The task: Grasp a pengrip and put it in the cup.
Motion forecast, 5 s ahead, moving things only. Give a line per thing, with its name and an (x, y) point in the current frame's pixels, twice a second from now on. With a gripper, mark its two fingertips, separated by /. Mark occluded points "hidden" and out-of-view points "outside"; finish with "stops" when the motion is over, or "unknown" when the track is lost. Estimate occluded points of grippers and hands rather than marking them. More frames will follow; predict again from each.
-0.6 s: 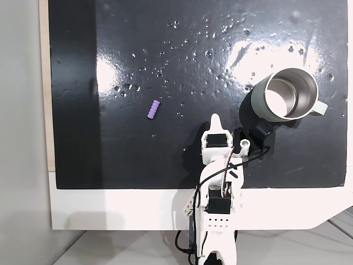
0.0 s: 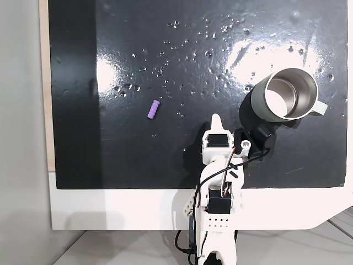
gripper: (219, 116)/(219, 116) (214, 112)/(214, 112) (203, 103)/(202, 100) (175, 96)/(166, 87) (167, 109)/(156, 100) (154, 111)/(142, 105) (154, 113)/(150, 112) (154, 114)/(153, 114) (201, 106)/(200, 106) (277, 94)/(277, 93) (310, 78)/(309, 77)

